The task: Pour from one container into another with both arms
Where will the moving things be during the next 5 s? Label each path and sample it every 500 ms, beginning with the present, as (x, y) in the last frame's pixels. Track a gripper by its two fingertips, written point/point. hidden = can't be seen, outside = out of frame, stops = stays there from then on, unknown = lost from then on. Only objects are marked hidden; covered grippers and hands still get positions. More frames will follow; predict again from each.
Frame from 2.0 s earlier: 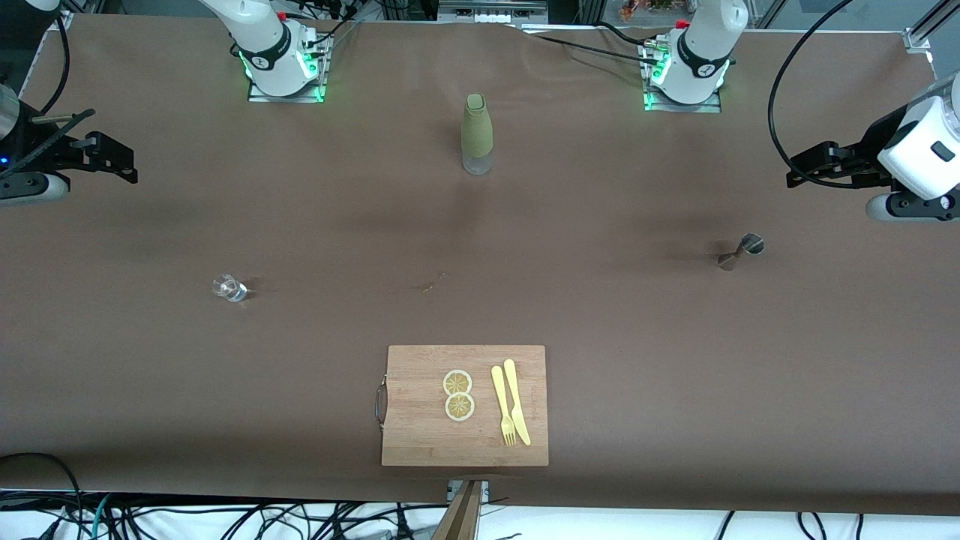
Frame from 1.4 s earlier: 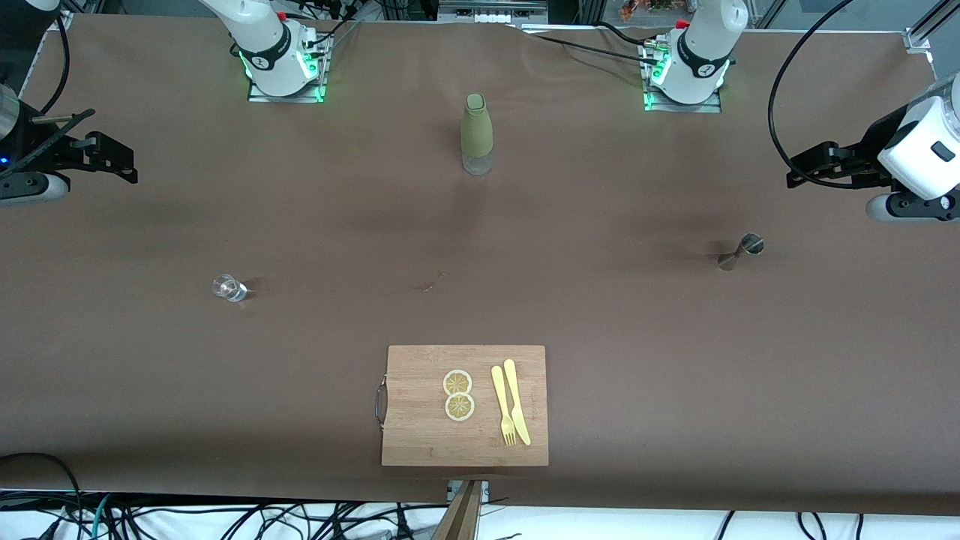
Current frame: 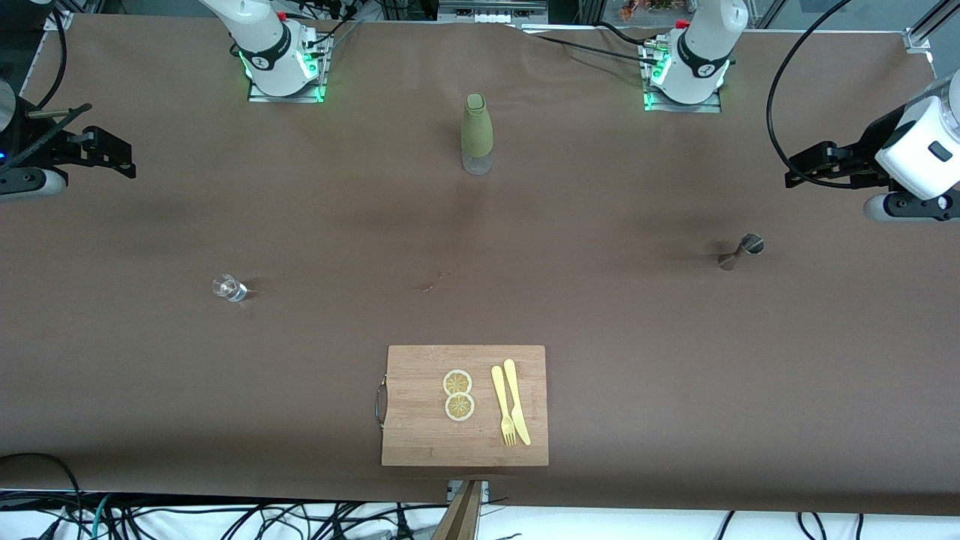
robot's left gripper: (789, 181)/(849, 182) (789, 181)/(849, 182) (789, 181)/(849, 182) (789, 181)/(849, 182) (822, 184)/(881, 193) (886, 179)/(928, 211) (863, 192)/(867, 237) (801, 210)/(795, 254) (780, 221)/(776, 262) (762, 228)/(761, 268) (749, 233)/(750, 270)
robot's right gripper: (67, 180)/(130, 173) (69, 174)/(131, 166) (73, 175)/(135, 166) (77, 179)/(137, 171) (70, 194)/(126, 181) (81, 235)/(121, 208) (120, 271)/(143, 234) (160, 296)/(174, 255) (193, 300)/(202, 260) (214, 310)/(224, 273) (239, 313)/(248, 276)

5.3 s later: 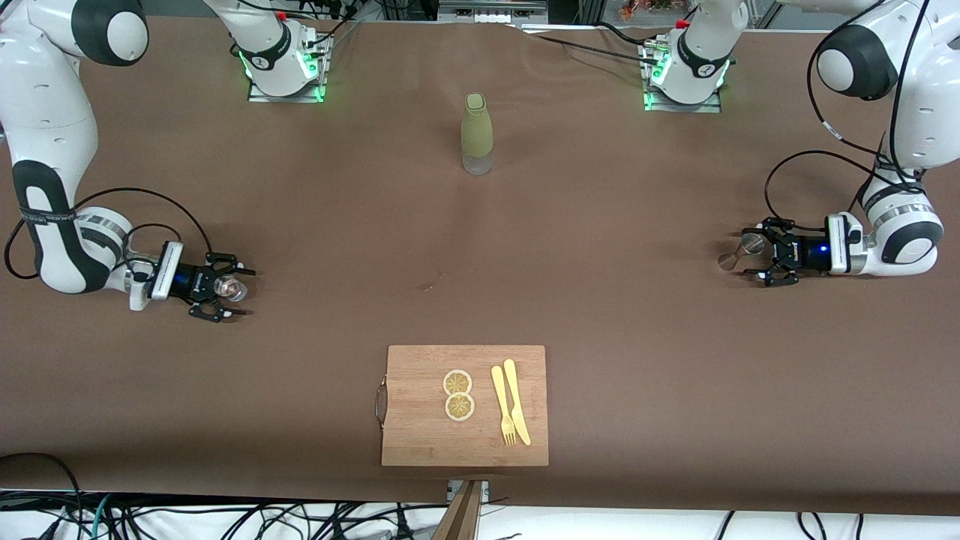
small clear glass: (230, 288) (233, 287) (236, 287) (247, 290) (264, 297) (308, 292) (364, 276) (410, 263) (419, 249) (415, 237) (417, 228)
metal jigger: (741, 252) (741, 252) (741, 252) (734, 251) (697, 262) (626, 276) (558, 281) (503, 275) (470, 266) (460, 263) (457, 261)
robot's left gripper: (742, 233)/(744, 270) (737, 234)/(738, 269) (733, 241)/(734, 263) (731, 247)/(731, 256) (696, 261)/(696, 269) (621, 278)/(621, 287) (556, 281)/(556, 290) (494, 271)/(494, 280) (465, 264)/(465, 273) (461, 263)/(461, 272) (456, 259)/(455, 268)
robot's right gripper: (245, 311)/(254, 274) (254, 306)/(261, 276) (260, 297)/(263, 285) (271, 298)/(273, 286) (288, 309)/(290, 295) (326, 307)/(328, 293) (387, 286)/(388, 271) (438, 270)/(439, 255) (433, 263)/(434, 248) (426, 248)/(427, 233) (427, 237)/(428, 224)

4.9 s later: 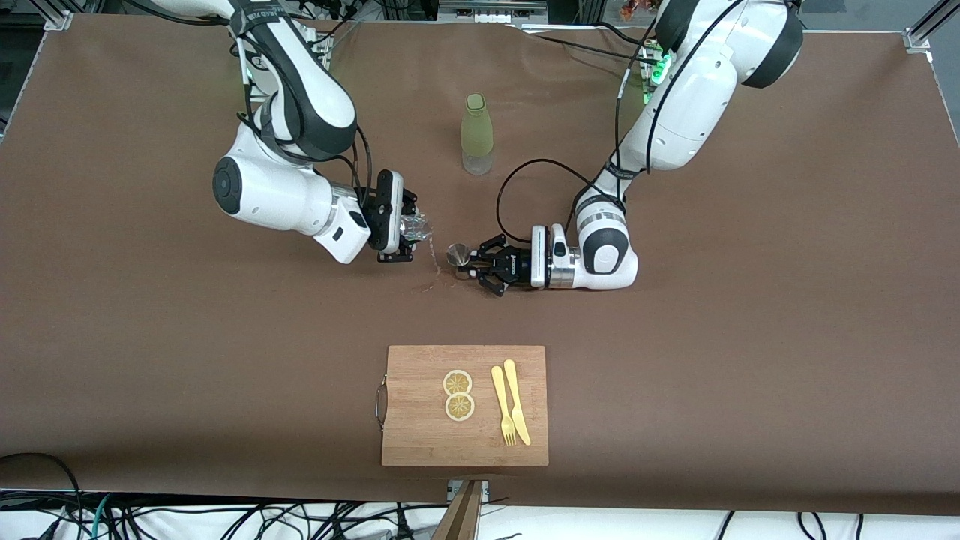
small clear glass: (415, 228) (420, 226) (425, 225) (429, 224) (428, 226) (423, 228) (394, 233) (342, 238) (289, 243) (262, 248) (235, 255)
metal jigger: (458, 261) (456, 259) (454, 258) (453, 256) (453, 256) (453, 256) (463, 260) (485, 268) (506, 276) (557, 275) (604, 272)
robot's left gripper: (458, 260)/(457, 269) (453, 257)/(453, 266) (452, 256)/(451, 265) (452, 256)/(451, 265) (452, 257)/(451, 266) (452, 257)/(451, 266) (451, 256)/(450, 266) (462, 267)/(462, 276) (504, 276)/(504, 285) (553, 276)/(552, 285) (600, 272)/(599, 281)
robot's right gripper: (424, 240)/(425, 226) (436, 233)/(438, 220) (435, 234)/(437, 221) (435, 235)/(437, 222) (434, 236)/(436, 223) (434, 243)/(437, 229) (416, 241)/(419, 227) (356, 245)/(356, 231) (317, 252)/(317, 240) (296, 250)/(295, 238) (264, 259)/(264, 248)

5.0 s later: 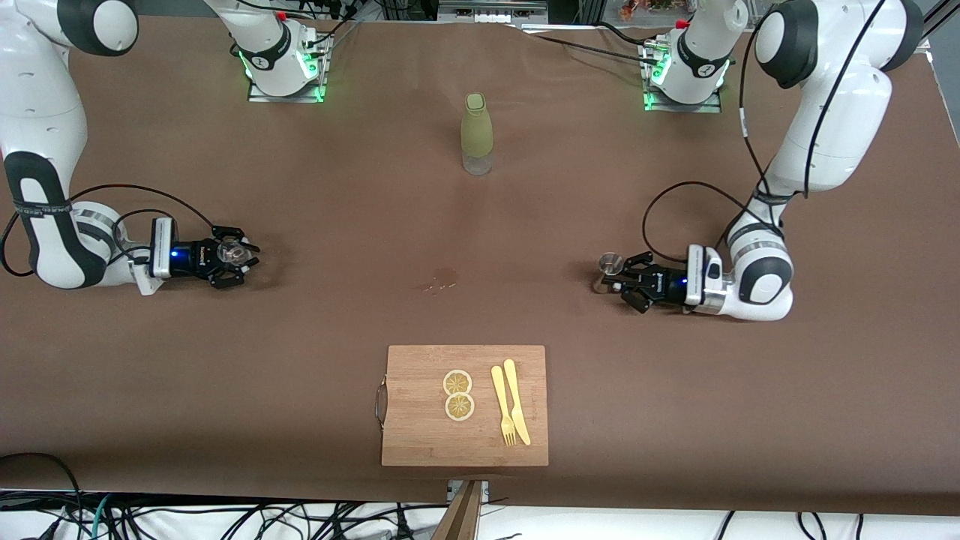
small clear glass: (234, 255) (238, 261) (247, 268) stops
metal jigger: (606, 272) (662, 257) (712, 249) (729, 249) stops
robot's left gripper: (601, 272)/(600, 281) (662, 254)/(661, 263) (707, 249)/(707, 258) (728, 246)/(729, 255) (725, 250)/(726, 259) (724, 250)/(724, 258) (734, 234)/(734, 267) (767, 219)/(756, 256) (799, 209)/(783, 251) (791, 207)/(779, 252) (759, 217)/(765, 258)
robot's right gripper: (263, 259)/(263, 248) (263, 268)/(263, 257) (275, 277)/(275, 264) (250, 292)/(254, 256) (195, 293)/(201, 254) (159, 300)/(171, 258) (128, 284)/(152, 246) (87, 244)/(133, 218) (69, 173)/(127, 171) (76, 177)/(134, 173) (71, 192)/(131, 182)

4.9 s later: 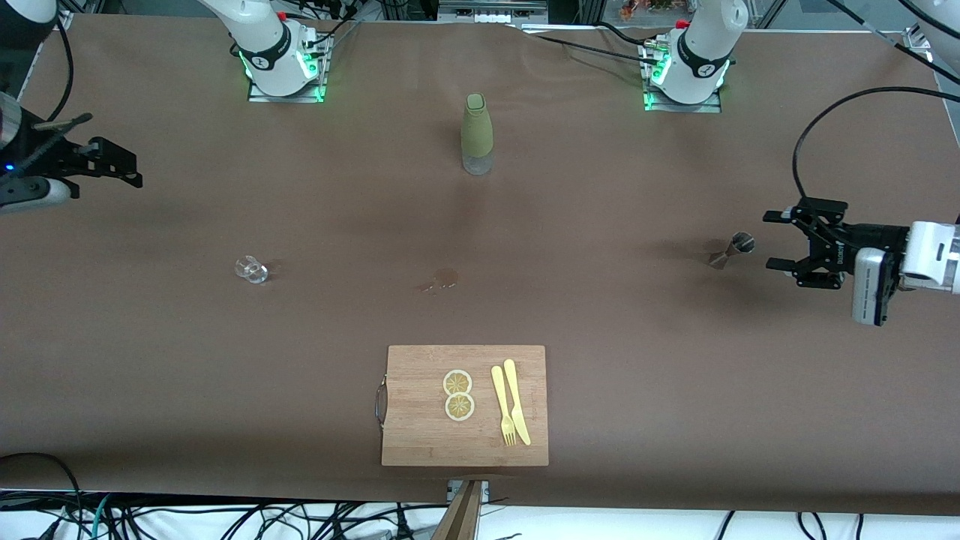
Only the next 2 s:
robot's left gripper: (764, 217)/(767, 260) (743, 215)/(773, 249) (771, 230)/(813, 262) (777, 237)/(829, 247) (782, 222)/(839, 228)
robot's right gripper: (77, 192)/(136, 182) (52, 190)/(113, 181) stops

